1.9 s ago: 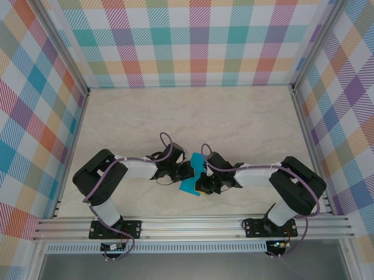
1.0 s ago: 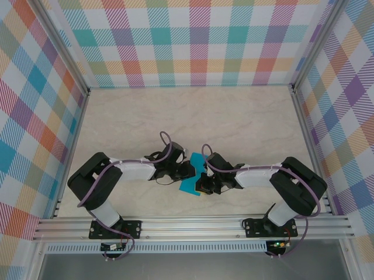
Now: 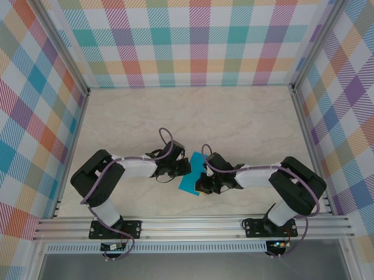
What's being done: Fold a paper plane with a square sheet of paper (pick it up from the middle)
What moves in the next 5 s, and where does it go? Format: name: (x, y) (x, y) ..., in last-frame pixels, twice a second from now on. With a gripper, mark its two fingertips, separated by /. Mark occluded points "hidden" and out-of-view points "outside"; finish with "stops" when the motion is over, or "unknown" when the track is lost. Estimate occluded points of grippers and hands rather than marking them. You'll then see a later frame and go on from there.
robot's left gripper: (188, 170)/(189, 170) (188, 169)/(188, 168) (186, 160)/(188, 160) (194, 172)/(195, 171) stops
robot's right gripper: (196, 191)/(196, 191) (196, 191)/(196, 191) (196, 191)/(196, 191) (196, 191)/(197, 191) (199, 191)/(200, 191) (197, 188)/(198, 189) (205, 198)/(207, 198) (198, 186)/(199, 186) (199, 195)/(201, 196) (206, 187)/(212, 189) (202, 178)/(207, 181)

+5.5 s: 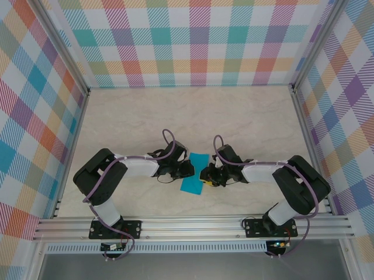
blue folded paper: (195, 173) (197, 171) (224, 155) (217, 162) (209, 168) (207, 170) (201, 171) (197, 171) (199, 173) stops
robot's left gripper: (192, 174)/(194, 173) (184, 157)/(190, 156) (148, 164)/(162, 162) (140, 171)/(156, 168) (146, 174)/(159, 169) (153, 175)/(160, 171) (153, 179)/(161, 173) (152, 178)/(160, 173) (153, 179)/(162, 174) (155, 178)/(163, 174) (183, 171)/(189, 170)
robot's right gripper: (200, 179)/(203, 181) (201, 177)/(202, 178) (225, 161)/(226, 161) (218, 171)/(220, 171) (187, 172)/(194, 172) (197, 168)/(200, 169) (195, 179)/(195, 179) (190, 180)/(191, 180) (191, 182)/(192, 182) (200, 178)/(205, 179) (216, 184)/(222, 187)

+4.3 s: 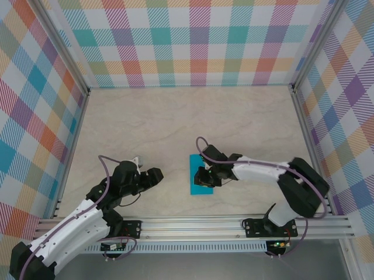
robot's left gripper: (153, 179)/(162, 174) (167, 174)/(175, 171) (192, 166)/(197, 165) (192, 165)/(196, 164) (192, 166)/(195, 165) (193, 164)/(200, 163) (195, 182)/(206, 187) (183, 178)/(196, 182) (184, 180)/(198, 187) (198, 182)/(212, 195) (203, 183)/(210, 189)
robot's right gripper: (196, 184)/(200, 184) (213, 183)/(218, 185) (215, 183)/(221, 186) (210, 178)/(216, 182) (207, 178)/(212, 181) (207, 177)/(209, 178) (210, 176)/(213, 178) (210, 175)/(216, 178) (207, 174)/(209, 176) stops

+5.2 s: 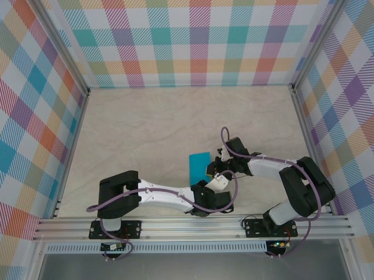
robot's left gripper: (205, 184)/(208, 187) (203, 186)/(203, 187) (201, 186)/(201, 186) (204, 186)/(204, 186) (203, 185)/(203, 185) (197, 180)/(197, 180) (194, 182)/(194, 182) (194, 182)/(194, 182) (193, 178)/(193, 178) stops
robot's right gripper: (206, 174)/(207, 175) (210, 173)/(214, 175) (207, 160)/(207, 160) (202, 163)/(202, 163) (202, 168)/(202, 168) (204, 171)/(204, 171) (205, 169)/(205, 169) (205, 165)/(205, 165) stops

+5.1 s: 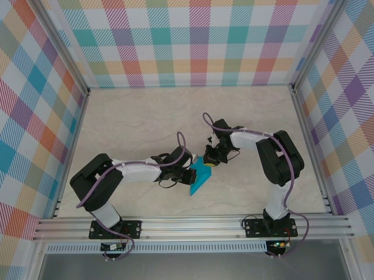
robot's right gripper: (205, 165)/(205, 165) (205, 165)/(205, 165) (204, 165)/(205, 165) (204, 165)/(205, 165) (204, 165)/(206, 165) (204, 165)/(205, 165) (205, 164)/(207, 164) (218, 168)/(219, 168) (213, 186)/(213, 186) (201, 191)/(201, 191) (194, 191)/(194, 191)

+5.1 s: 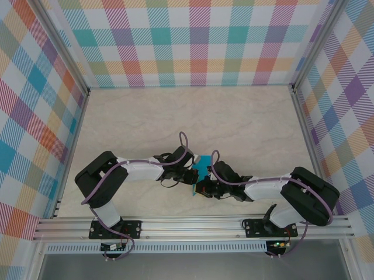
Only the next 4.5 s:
robot's right gripper: (195, 191)/(195, 191) (194, 191)/(194, 191) (195, 192)/(195, 192) (194, 191)/(194, 191) (195, 194)/(195, 194) (197, 185)/(197, 185) (199, 187)/(199, 187) (203, 178)/(203, 178) (202, 180)/(202, 180) (204, 181)/(204, 181)

